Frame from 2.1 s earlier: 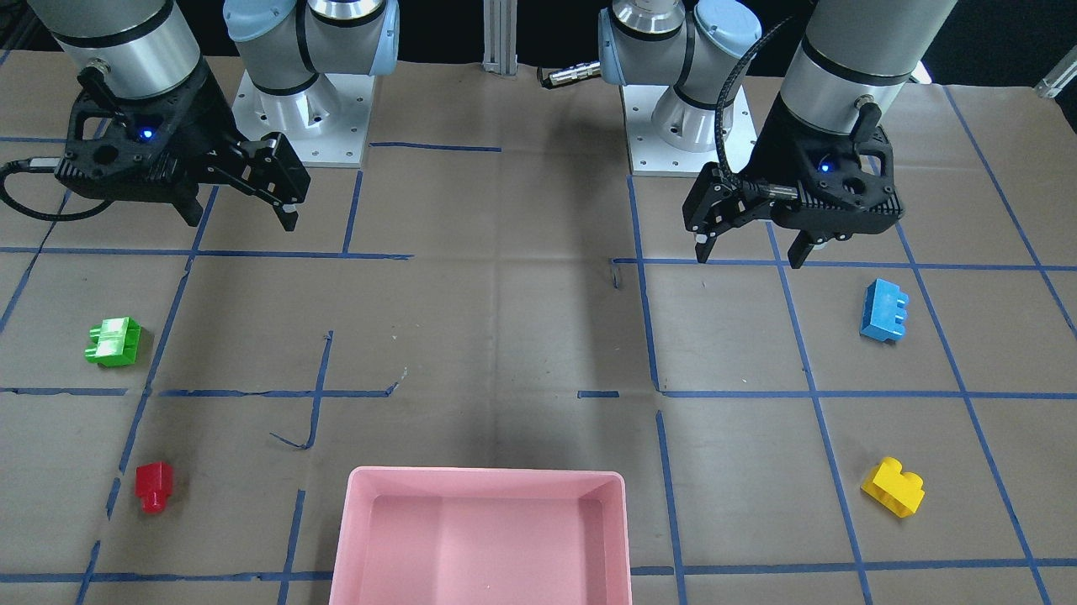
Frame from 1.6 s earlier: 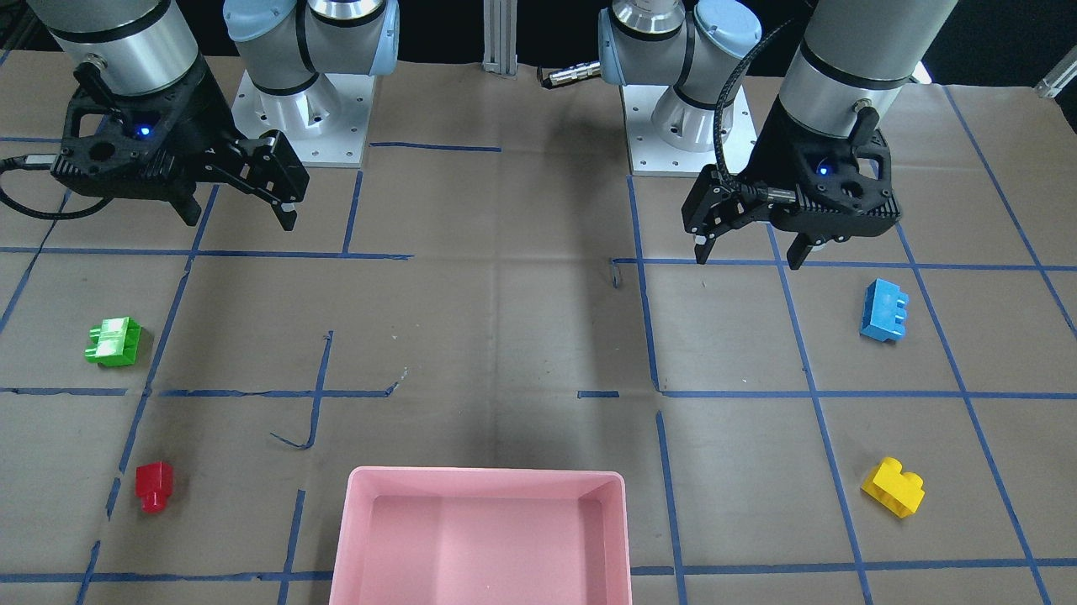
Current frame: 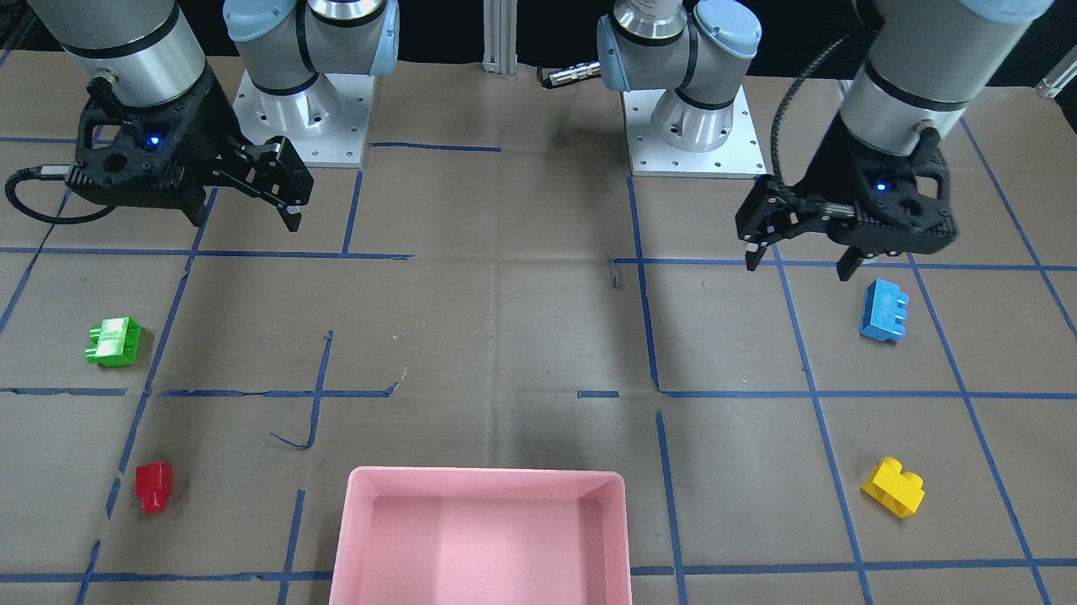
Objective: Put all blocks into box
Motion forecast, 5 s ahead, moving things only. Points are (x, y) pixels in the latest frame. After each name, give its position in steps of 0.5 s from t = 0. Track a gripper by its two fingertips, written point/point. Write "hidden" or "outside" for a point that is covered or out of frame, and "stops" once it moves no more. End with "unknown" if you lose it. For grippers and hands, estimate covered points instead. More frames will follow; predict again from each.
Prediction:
robot's left gripper: (837, 277)/(754, 268) (974, 278)/(892, 259) (1059, 246)/(984, 220) (1020, 238)/(954, 214) (981, 287)/(920, 264) (929, 326)/(876, 304) (913, 327)/(862, 304) (910, 329)/(860, 303) (908, 337)/(859, 311) (900, 331)/(856, 308) (892, 329)/(858, 312)
robot's right gripper: (295, 228)/(209, 223) (298, 232)/(214, 227) (279, 239)/(194, 238) (151, 250)/(65, 257) (72, 282)/outside (97, 321)/(22, 327) (116, 323)/(49, 327) (123, 324)/(60, 326) (132, 333)/(70, 336) (142, 335)/(82, 338) (133, 340)/(90, 342)

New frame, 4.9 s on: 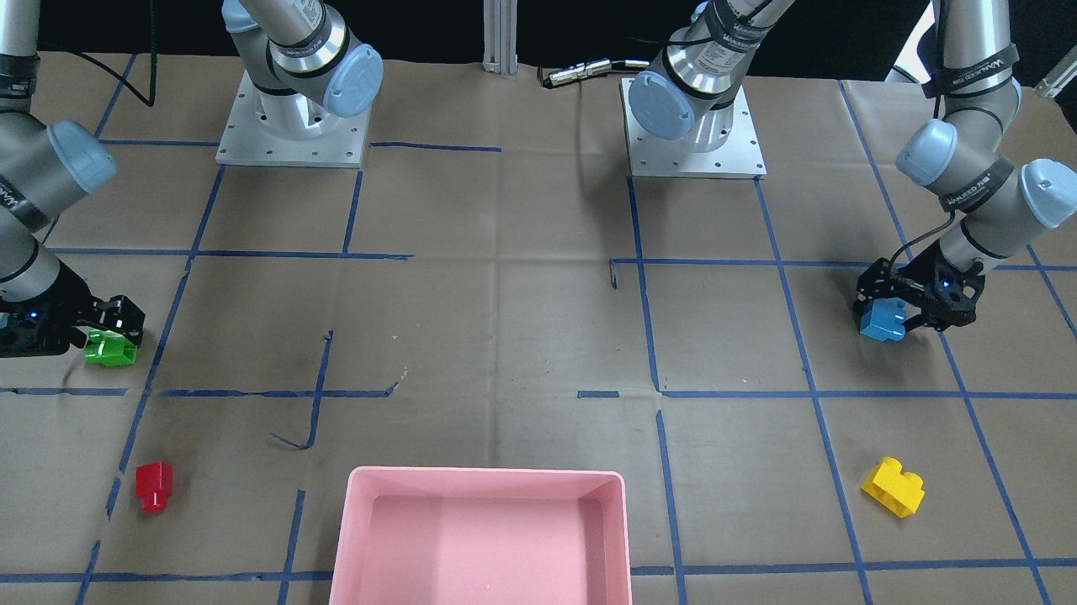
green block: (111, 344) (86, 344) (62, 347) (40, 352) (168, 398) (313, 454) (413, 533) (458, 550) (471, 554) stops
blue block: (885, 311) (890, 310) (907, 315) (931, 325) (915, 388) (888, 455) (825, 495) (762, 501) (669, 516) (564, 534) (531, 546)
robot's left gripper: (895, 330)/(855, 310) (896, 326)/(864, 310) (907, 325)/(874, 309) (944, 341)/(903, 324) (946, 398)/(896, 376) (906, 474)/(851, 451) (846, 506)/(790, 486) (786, 510)/(731, 496) (686, 515)/(631, 510) (581, 535)/(527, 538) (538, 563)/(480, 568)
robot's right gripper: (137, 339)/(86, 341) (123, 341)/(80, 342) (77, 332)/(29, 334) (70, 343)/(14, 346) (174, 369)/(122, 373) (355, 438)/(305, 436) (446, 513)/(394, 511) (468, 520)/(391, 520) (336, 500)/(249, 509) (200, 469)/(110, 471) (179, 477)/(97, 483)

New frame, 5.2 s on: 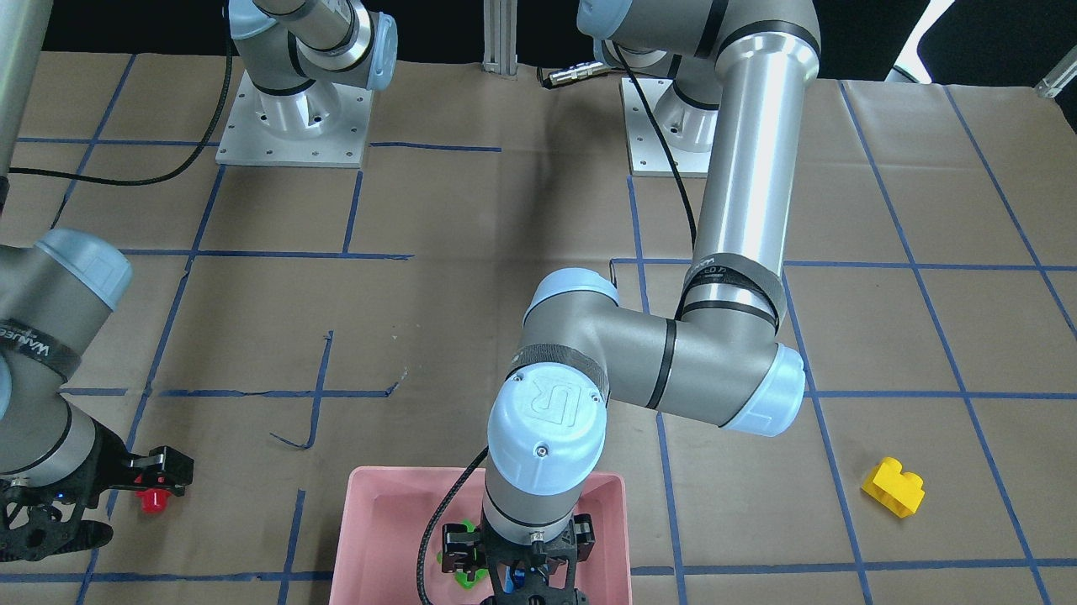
red block: (153, 486) (153, 486) (153, 486) (153, 486) (140, 475) (206, 476) (366, 497) (450, 524) hidden hidden hidden
robot's left gripper: (545, 566)/(478, 571) (634, 561)/(546, 566) (863, 547)/(767, 539) (1030, 529)/(946, 523) (1054, 497)/(996, 520) (1011, 468)/(989, 525) (943, 441)/(929, 496) (914, 446)/(902, 498) (906, 458)/(895, 510) (895, 460)/(884, 510) (887, 463)/(876, 505)
robot's right gripper: (180, 486)/(100, 497) (185, 485)/(111, 500) (199, 469)/(130, 483) (179, 472)/(153, 477) (155, 460)/(126, 466) (201, 431)/(172, 438) (384, 464)/(354, 466) (484, 507)/(456, 505) (489, 532)/(432, 533) (425, 462)/(340, 470) (363, 309)/(275, 315)

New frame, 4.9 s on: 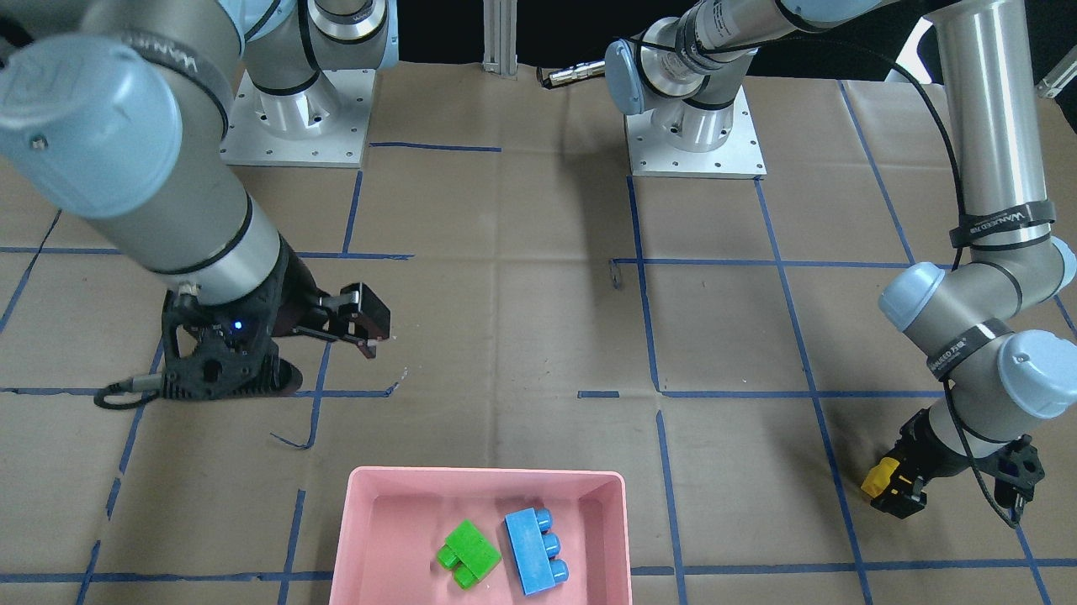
yellow block: (894, 487) (894, 487) (895, 487) (905, 484) (892, 487) (771, 523) (649, 560) (571, 590) (560, 603) hidden hidden
robot's left gripper: (889, 462)/(878, 507) (883, 472)/(876, 497) (877, 474)/(873, 490) (871, 471)/(870, 476) (902, 474)/(901, 480) (876, 514)/(874, 520) (670, 554)/(664, 558) (557, 559)/(549, 563) (600, 555)/(545, 580) (653, 480)/(569, 508) (735, 343)/(650, 363)
robot's right gripper: (372, 354)/(283, 360) (341, 234)/(255, 236) (336, 205)/(254, 204) (338, 191)/(258, 190) (331, 201)/(251, 199) stops

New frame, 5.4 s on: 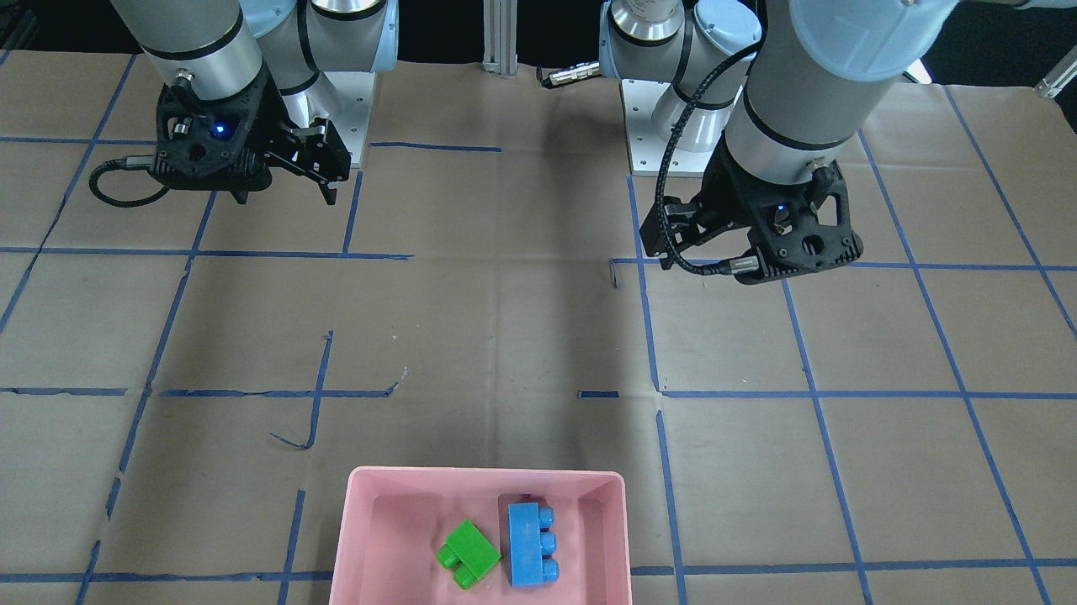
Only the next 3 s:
robot's left gripper: (747, 248)/(666, 264) (745, 196)/(667, 211) (740, 188)/(662, 201) (734, 188)/(655, 192) (735, 199)/(654, 195) (728, 208)/(648, 201) (728, 207)/(647, 200)

